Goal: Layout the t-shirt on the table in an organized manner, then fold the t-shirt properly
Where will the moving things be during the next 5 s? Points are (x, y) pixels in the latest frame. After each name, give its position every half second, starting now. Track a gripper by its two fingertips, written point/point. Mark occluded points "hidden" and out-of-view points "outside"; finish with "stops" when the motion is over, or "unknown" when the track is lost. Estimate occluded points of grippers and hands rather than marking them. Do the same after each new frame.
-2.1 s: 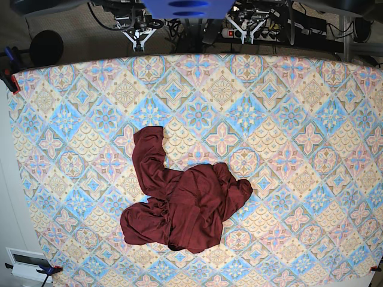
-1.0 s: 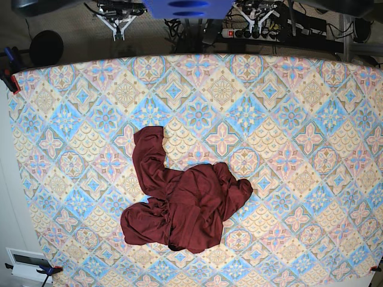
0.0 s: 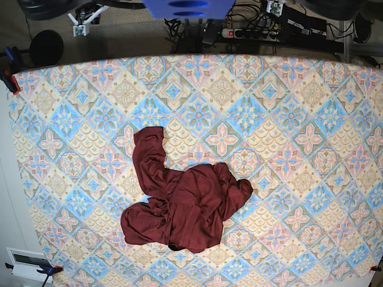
maroon t-shirt: (182, 202) (182, 202) (182, 202) (182, 202) (182, 202) (182, 202) (182, 202) (182, 202) (181, 199) (174, 194) (156, 186)
robot's left gripper: (266, 10)/(265, 10) (266, 38)/(265, 38) (266, 82)/(264, 81) (268, 98)/(263, 97) (265, 94)/(260, 93) (263, 93)/(258, 93) (262, 94)/(257, 93) (262, 93)/(257, 92) (265, 92)/(260, 92) (266, 132)/(261, 131) (248, 158)/(243, 157)
robot's right gripper: (94, 21)/(94, 21) (76, 50)/(76, 50) (115, 111)/(115, 111) (157, 140)/(157, 140) (176, 182)/(176, 182) (182, 188)/(166, 193) (197, 177)/(181, 181) (188, 183)/(183, 184) (162, 175)/(161, 175) (119, 164)/(119, 164) (64, 150)/(64, 150)

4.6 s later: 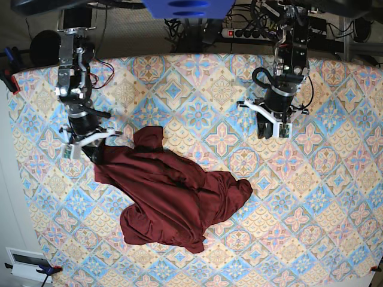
maroon t-shirt: (172, 193) (152, 184) (140, 179) (139, 180) (148, 184) (157, 178) (166, 168) (175, 159) (176, 154) (172, 154) (171, 153)
robot's left gripper: (263, 138)/(257, 137) (248, 163)/(243, 163) (237, 175)/(223, 172) (222, 179)/(209, 179) (266, 203)/(265, 204) (324, 200)/(323, 201) (324, 131)/(323, 131) (305, 103)/(302, 104) (309, 156)/(300, 161) (261, 189)/(251, 193) (240, 203)/(239, 203)
robot's right gripper: (105, 160)/(104, 160) (57, 147)/(56, 147) (45, 150)/(44, 150) (48, 152)/(48, 152) (40, 161)/(39, 160) (52, 186)/(52, 186) (77, 191)/(77, 191) (51, 164)/(51, 163) (48, 154)/(47, 154) (34, 150)/(34, 150) (34, 150)/(33, 149)

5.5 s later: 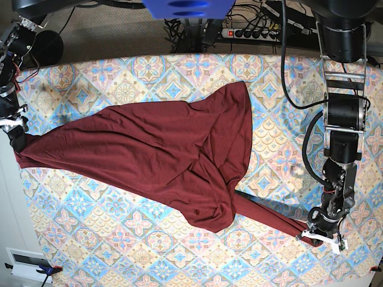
robot's left gripper: (313, 243)/(311, 244) (260, 206)/(248, 208) (259, 195)/(247, 197) (237, 181)/(228, 182) (289, 181)/(288, 181) (257, 170)/(248, 170) (220, 185)/(204, 187) (222, 183)/(207, 186) (232, 186)/(231, 186) (260, 158)/(259, 158) (266, 165)/(260, 166)
robot's right gripper: (25, 148)/(25, 148) (25, 148)/(24, 148) (25, 147)/(24, 147) (25, 145)/(24, 145) (25, 143)/(25, 143) (25, 143)/(25, 143) (27, 142)/(26, 142) (27, 143)/(26, 142) (27, 142)/(26, 142) (26, 142)/(26, 142) (30, 141)/(29, 141)

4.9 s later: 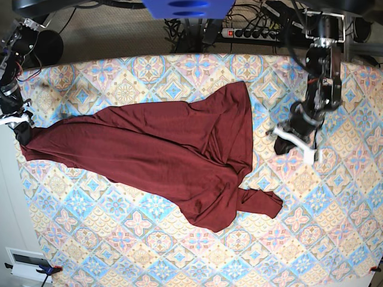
maroon t-shirt: (168, 153) (168, 153) (168, 151) (172, 147) (175, 144) (176, 141) (182, 142) (192, 147) (202, 152) (241, 144) (238, 140)
robot's left gripper: (275, 155)/(274, 155) (246, 186)/(233, 192) (212, 185)/(211, 185) (266, 146)/(265, 146) (281, 112)/(280, 112) (306, 157)/(292, 156) (274, 151)/(260, 151) (266, 163)/(265, 163) (364, 211)/(364, 212) outside outside
robot's right gripper: (30, 140)/(29, 140) (30, 141)/(30, 141) (30, 142)/(30, 141) (30, 141)/(30, 141) (31, 141)/(30, 141) (32, 137)/(32, 137) (25, 134)/(25, 134) (25, 134)/(25, 134) (40, 120)/(36, 117) (93, 150)/(85, 150) (146, 161)/(137, 166)

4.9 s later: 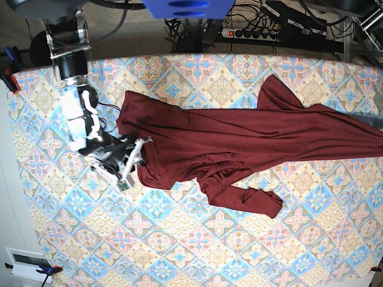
maroon t-shirt: (238, 140) (238, 140) (237, 140) (237, 139) (238, 140) (246, 137) (244, 135) (244, 135) (244, 135) (244, 135) (243, 139)
robot's right gripper: (142, 160)/(133, 164) (153, 176)/(144, 181) (156, 167)/(148, 173) (158, 162)/(158, 162) (164, 178)/(164, 178) (139, 201)/(139, 201) (196, 177)/(194, 179) (187, 176)/(177, 185) (187, 172)/(177, 182) (181, 166)/(177, 169) (177, 182)/(176, 183)

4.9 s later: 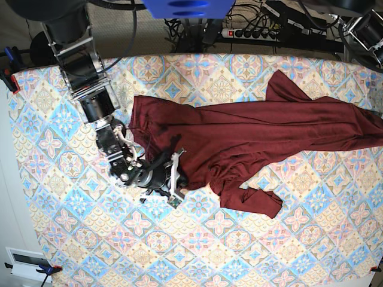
maroon t-shirt: (243, 137) (241, 149) (236, 160) (220, 177) (205, 182) (206, 182) (205, 182) (202, 183) (203, 184) (207, 184) (207, 184)
robot's left gripper: outside outside (375, 194)/(375, 194) (351, 216)/(351, 217) (341, 200)/(335, 207) (293, 147)/(287, 152) (260, 131)/(256, 136) (270, 148)/(269, 148) (333, 167)/(333, 167) (328, 157)/(328, 157) (325, 154)/(324, 154)
robot's right gripper: (181, 179)/(180, 180) (137, 202)/(136, 203) (109, 214)/(108, 215) (83, 225)/(82, 225) (83, 225)/(74, 227) (88, 208)/(80, 211) (92, 191)/(84, 194) (92, 194)/(84, 197) (114, 157)/(106, 162) (117, 151)/(110, 154) (125, 146)/(116, 149)

